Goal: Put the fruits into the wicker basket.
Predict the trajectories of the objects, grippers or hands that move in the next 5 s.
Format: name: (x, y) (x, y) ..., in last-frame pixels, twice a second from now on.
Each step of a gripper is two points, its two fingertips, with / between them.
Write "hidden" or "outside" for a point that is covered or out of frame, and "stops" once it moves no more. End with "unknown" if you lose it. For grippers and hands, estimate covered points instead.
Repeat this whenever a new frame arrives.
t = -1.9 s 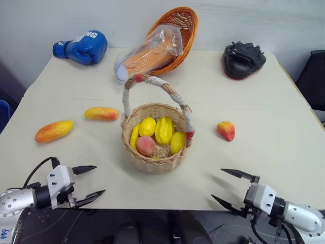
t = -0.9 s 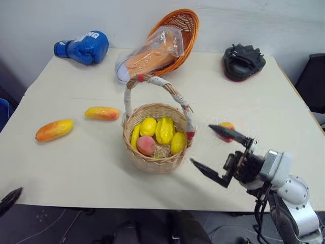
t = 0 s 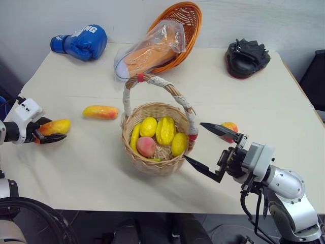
large yellow-orange mango: (52, 130) (58, 132) (129, 126) (161, 128) (165, 135) (169, 143) (168, 146) stops
slender red-yellow mango: (101, 112) (102, 112) (104, 113) (106, 112) (107, 112) (108, 111) (105, 112) (108, 110) (99, 103) (133, 118) (145, 123)
left gripper: (56, 123)/(67, 136) (60, 126)/(70, 138) (127, 117)/(137, 139) (148, 111)/(157, 137) (118, 108)/(130, 130) (87, 104)/(102, 123) (103, 103)/(112, 121) (113, 108)/(119, 116) (103, 94)/(109, 106) (137, 107)/(141, 124) (129, 108)/(132, 132)
right gripper: (199, 123)/(183, 155) (209, 124)/(190, 153) (228, 131)/(208, 157) (234, 132)/(212, 157) (226, 127)/(205, 153) (218, 123)/(198, 150) (217, 122)/(197, 147) (229, 125)/(204, 148) (230, 125)/(205, 148) (228, 128)/(206, 152) (252, 142)/(229, 162)

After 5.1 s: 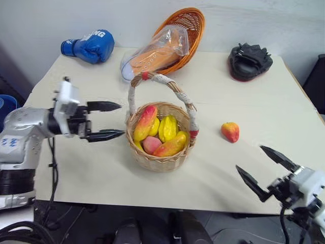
large yellow-orange mango: (171, 145) (169, 145) (169, 147) (166, 147) (166, 147) (167, 145) (170, 146) (180, 147) (181, 147) (193, 145) (249, 130)
slender red-yellow mango: (145, 123) (142, 125) (142, 126) (139, 126) (139, 125) (139, 124) (138, 129) (147, 128) (148, 128) (160, 123) (224, 101)
red-yellow peach: (231, 132) (227, 131) (229, 132) (229, 133) (218, 147) (151, 140) (150, 149) (155, 149) (156, 149) (167, 145) (223, 122)
wicker fruit basket with handle: (161, 129) (158, 130) (158, 132) (156, 131) (155, 131) (155, 128) (159, 131) (168, 131) (168, 131) (181, 127) (242, 109)
left gripper: (122, 106)/(125, 132) (96, 120)/(101, 140) (114, 114)/(117, 138) (115, 115)/(118, 138) (116, 116)/(117, 140) (110, 120)/(112, 142) (113, 118)/(115, 141) (114, 113)/(118, 137) (116, 113)/(119, 136) (118, 112)/(122, 135) (129, 110)/(131, 133)
right gripper: (260, 146)/(236, 165) (277, 137)/(252, 150) (240, 116)/(223, 127) (229, 127)/(219, 136) (218, 140)/(208, 154) (152, 130)/(142, 148) (155, 127)/(147, 152) (203, 149)/(195, 178) (193, 128)/(185, 150) (199, 119)/(193, 131) (265, 110)/(260, 115)

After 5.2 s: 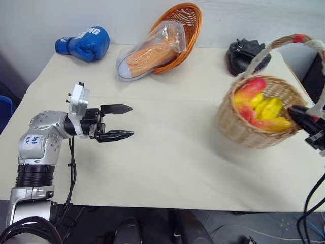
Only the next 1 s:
slender red-yellow mango: (249, 91) (260, 93) (256, 95)
red-yellow peach: (245, 113) (255, 110) (252, 111)
wicker fruit basket with handle: (267, 102) (274, 104) (271, 106)
left gripper: (133, 109)/(135, 133) (134, 109)/(137, 133) (115, 129)/(122, 149)
right gripper: (291, 106)/(287, 109) (298, 111)/(287, 115) (270, 152)/(258, 174)

